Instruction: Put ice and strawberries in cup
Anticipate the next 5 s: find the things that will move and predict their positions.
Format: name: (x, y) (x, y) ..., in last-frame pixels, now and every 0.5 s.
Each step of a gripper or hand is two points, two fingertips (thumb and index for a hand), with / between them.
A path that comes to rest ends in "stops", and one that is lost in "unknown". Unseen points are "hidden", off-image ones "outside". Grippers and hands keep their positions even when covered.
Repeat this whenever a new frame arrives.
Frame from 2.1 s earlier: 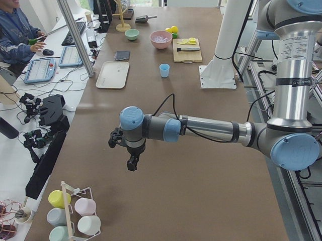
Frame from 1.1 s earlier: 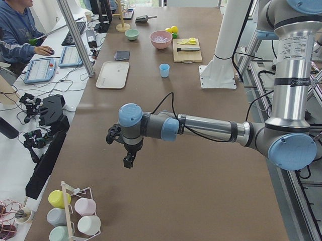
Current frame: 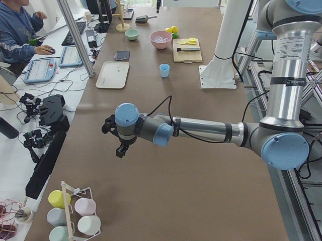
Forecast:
hand on the right: (43, 16)/(47, 18) (35, 10)/(37, 10) (28, 3)/(27, 2) (26, 2)/(24, 0) (27, 2)/(25, 1) (33, 4)/(30, 2) (50, 11)/(48, 9) (56, 16)/(57, 15) (62, 22)/(65, 22) (64, 23)/(68, 24) (64, 23)/(68, 23)
robot's right gripper: (157, 14)/(158, 10) (153, 27)/(155, 23) (155, 36)/(158, 31) (157, 39)/(159, 35) (159, 41)/(160, 38) (159, 40)/(160, 39) (156, 41)/(157, 40) (158, 50)/(158, 49) (162, 61)/(162, 59) (163, 63)/(163, 61) (161, 63)/(163, 58)

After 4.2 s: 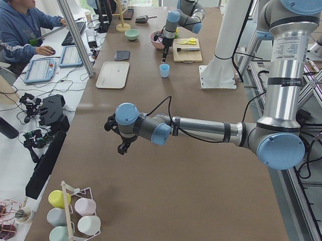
hand on the right: (64, 24)/(68, 24) (64, 23)/(68, 24) (64, 23)/(68, 23) (64, 23)/(68, 23) (70, 23)/(74, 23) (76, 24)/(80, 23) (77, 24)/(82, 24) (78, 25)/(82, 24) (78, 25)/(82, 24) (77, 24)/(81, 23) (74, 24)/(78, 23)
robot's right gripper: (162, 62)/(163, 60) (162, 63)/(162, 61) (160, 61)/(161, 55) (153, 48)/(154, 42) (153, 42)/(153, 37) (156, 42)/(155, 37) (157, 42)/(156, 38) (159, 43)/(158, 39) stops

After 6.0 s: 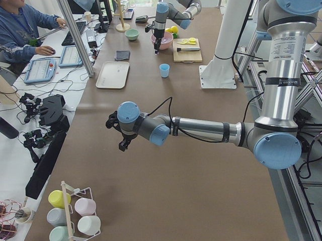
hand on the left: (49, 49)/(54, 51) (49, 49)/(54, 51) (49, 48)/(54, 50) (49, 48)/(54, 50) (49, 48)/(54, 50) (49, 48)/(54, 50) (48, 46)/(53, 48) (46, 41)/(50, 44) (43, 37)/(47, 39) (35, 28)/(38, 30) (22, 17)/(25, 18)
hand on the right: (62, 26)/(66, 25) (63, 25)/(67, 25) (64, 25)/(67, 25) (64, 25)/(68, 25) (64, 25)/(68, 25) (64, 25)/(68, 25) (62, 23)/(64, 23) (55, 20)/(55, 18) (47, 16)/(46, 13) outside outside
robot's right gripper: (155, 54)/(156, 52) (161, 62)/(162, 60) (161, 63)/(163, 59) (160, 54)/(162, 48) (158, 44)/(159, 39) (156, 38)/(156, 33) (157, 38)/(155, 33) (156, 39)/(155, 36) (156, 40)/(155, 37) stops

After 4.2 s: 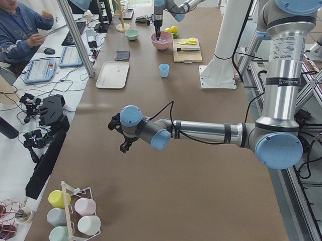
hand on the left: (42, 35)/(45, 38) (30, 24)/(33, 26) (17, 13)/(20, 13) (5, 2)/(8, 1) outside outside outside outside outside outside outside
hand on the right: (45, 14)/(43, 12) outside outside outside outside outside (40, 41)/(43, 41) stops
robot's left gripper: (127, 149)/(137, 136) (127, 149)/(137, 136) (127, 149)/(137, 136) (128, 148)/(138, 135) (130, 147)/(139, 134) (130, 148)/(140, 135) (130, 148)/(140, 135) (132, 145)/(141, 132) (131, 136)/(139, 123) (135, 132)/(141, 119) (137, 134)/(143, 122)
robot's right gripper: (157, 41)/(156, 38) (157, 41)/(157, 39) (156, 39)/(156, 38) (154, 46)/(155, 44) (161, 58)/(161, 57) (163, 64)/(163, 62) (163, 64)/(164, 58) (160, 54)/(160, 47) (154, 34)/(153, 29) (158, 12)/(156, 7) (163, 4)/outside

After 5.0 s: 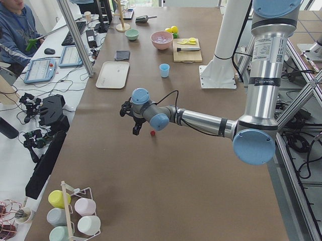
robot's left gripper: (137, 134)/(143, 122) (144, 139)/(150, 128) (148, 141)/(154, 130) (149, 139)/(155, 129) (150, 138)/(156, 129) (151, 137)/(155, 131) (152, 121)/(154, 118) (160, 87)/(161, 84) (165, 69)/(166, 66) (165, 67)/(165, 63) (165, 70)/(167, 59)

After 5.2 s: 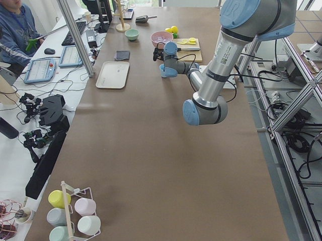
hand on the left: outside outside (30, 58)/(31, 61) outside outside (30, 39)/(34, 44) (31, 42)/(35, 46) (32, 44)/(35, 48) (33, 47)/(36, 50) (31, 45)/(34, 47) (26, 43)/(30, 45)
hand on the right: (40, 41)/(43, 41) (40, 41)/(43, 41) (37, 36)/(40, 35) (29, 18)/(29, 17) (22, 6)/(21, 4) (39, 40)/(42, 40) (38, 40)/(42, 41) (38, 40)/(42, 41) (37, 39)/(41, 41) (37, 38)/(41, 40) (28, 36)/(29, 38)
robot's left gripper: (165, 71)/(167, 59) (159, 83)/(161, 72) (145, 115)/(149, 103) (134, 144)/(142, 131) (131, 164)/(140, 148) (128, 175)/(139, 160) (129, 179)/(140, 164) (133, 184)/(143, 168) (139, 189)/(148, 172) (141, 192)/(150, 174) (141, 192)/(151, 175)

